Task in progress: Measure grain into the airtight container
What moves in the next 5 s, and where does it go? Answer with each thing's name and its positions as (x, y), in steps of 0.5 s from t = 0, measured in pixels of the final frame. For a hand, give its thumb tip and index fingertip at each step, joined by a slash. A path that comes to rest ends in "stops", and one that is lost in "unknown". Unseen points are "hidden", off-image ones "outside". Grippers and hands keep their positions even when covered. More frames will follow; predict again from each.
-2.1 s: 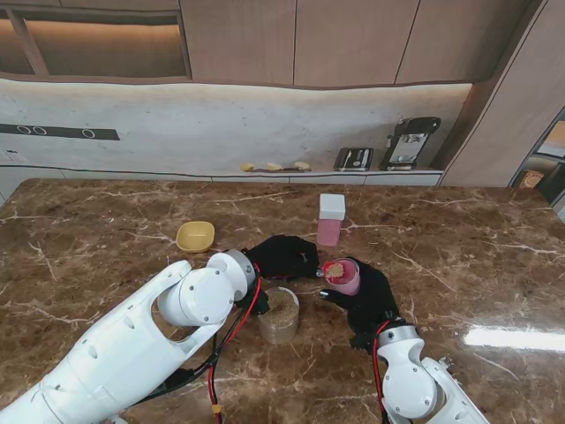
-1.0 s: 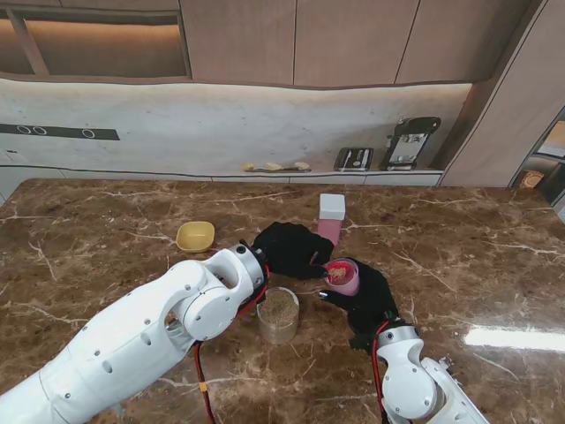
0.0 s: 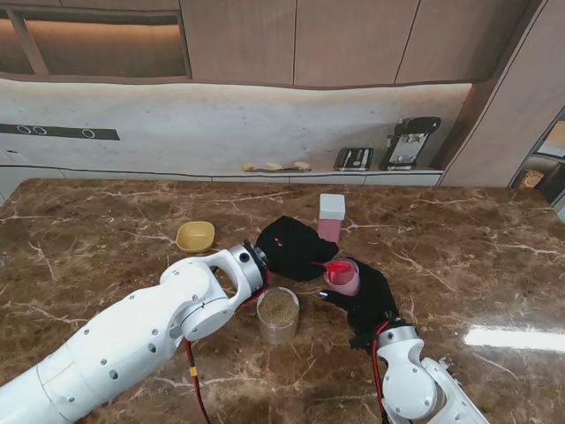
red measuring spoon: (313, 262) (299, 257) (249, 271) (245, 278) (242, 285) (245, 291) (250, 295) (254, 299) (261, 303) (262, 305) (262, 307)
left hand: (323, 271)/(330, 258) (312, 266)/(310, 253) (260, 277)/(260, 266) (258, 285)/(259, 273) (256, 292)/(258, 280) (260, 298)/(262, 285) (264, 303)/(266, 289) (268, 306)/(271, 293) (274, 310)/(275, 297) stops

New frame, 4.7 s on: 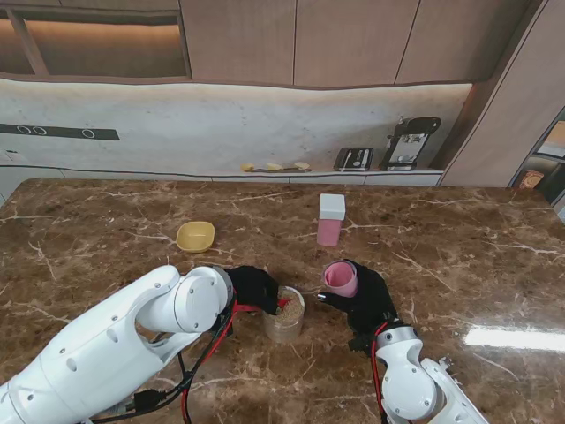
red measuring spoon: (263, 307) (261, 308) (259, 309) (256, 310) (254, 310) (251, 309) (257, 302) (265, 293) (273, 286) (283, 282) (293, 279)
left hand: (279, 312)/(276, 299) (278, 313)/(275, 300) (277, 313)/(273, 301) (274, 314)/(270, 302) (272, 311)/(268, 300) (269, 307)/(265, 298) (274, 299)/(270, 291) (282, 290)/(276, 282) (289, 283)/(284, 275) (299, 281)/(294, 272) (309, 280)/(305, 270)

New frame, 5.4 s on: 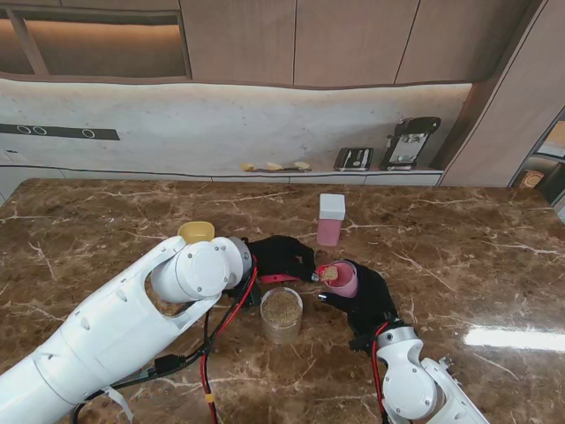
red measuring spoon: (300, 276) (306, 273) (312, 270) (315, 266) (315, 263) (310, 262) (300, 251) (245, 229) (185, 218) (172, 220) (170, 228)
left hand: (317, 278)/(313, 268) (320, 278)/(318, 266) (324, 277)/(323, 264) (325, 275)/(328, 261) (324, 273)/(332, 259) (319, 271)/(325, 258) (314, 256)/(312, 245) (262, 227)/(256, 217) (201, 216)/(195, 208) (189, 218)/(185, 212) (186, 228)/(182, 221)

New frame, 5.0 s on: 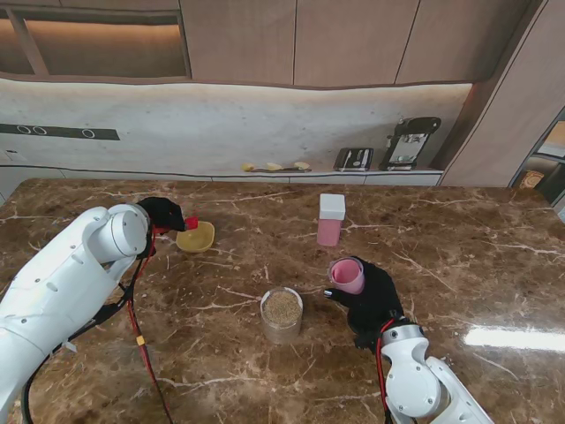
red measuring spoon: (170, 228) (171, 232) (174, 236) (175, 239) (175, 239) (176, 238) (178, 238) stops
left hand: (186, 228)/(182, 221) (186, 233)/(183, 225) (190, 238)/(186, 229) (191, 241)/(187, 232) (189, 241)/(185, 232) (190, 240)/(186, 231) (192, 238)/(187, 230) (190, 238)/(186, 229) (188, 237)/(184, 227) (187, 233)/(183, 223) (188, 224)/(184, 214)

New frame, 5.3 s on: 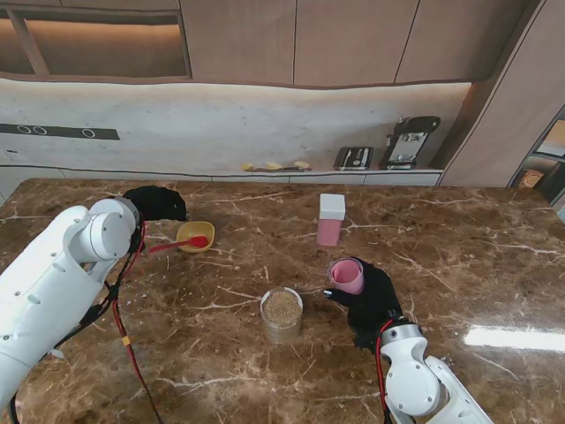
pink measuring cup: (347, 276) (354, 272) (367, 260) (374, 252) (378, 255) (381, 259) (383, 260) (384, 262) (388, 263) stops
left hand: (188, 218)/(185, 208) (207, 223)/(203, 210) (229, 250)/(226, 234) (238, 267)/(237, 250) (240, 273)/(240, 256) (241, 276)/(242, 259) stops
right hand: (324, 292)/(351, 257) (330, 286)/(358, 253) (342, 271)/(369, 242) (351, 262)/(373, 230) (357, 261)/(376, 232) (363, 262)/(380, 236) (364, 266)/(382, 238) (366, 267)/(384, 240) (370, 269)/(384, 242) (373, 270)/(384, 242) (378, 263)/(390, 228)

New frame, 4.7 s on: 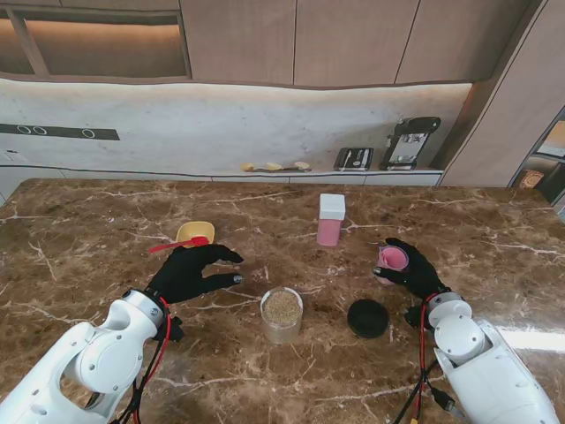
pink container with white lid: (331, 219) (331, 219) (331, 219) (331, 219) (331, 219) (331, 222) (331, 225) (327, 226) (315, 206) (293, 211) (277, 233)
left hand: (242, 279)/(243, 261) (243, 278)/(245, 257) (247, 281)/(250, 246) (253, 288)/(256, 251) (251, 290)/(252, 253) (247, 291)/(249, 255) (245, 292)/(245, 256) (245, 293)/(245, 256) (250, 291)/(248, 243) (266, 277)/(262, 214) (277, 266)/(265, 210)
right hand: (373, 270)/(386, 240) (381, 258)/(393, 220) (381, 240)/(388, 193) (351, 219)/(354, 171) (331, 226)/(328, 179) (327, 230)/(323, 190) (324, 234)/(318, 199) (325, 234)/(316, 197) (313, 216)/(309, 174) (292, 224)/(285, 176) (275, 246)/(267, 196)

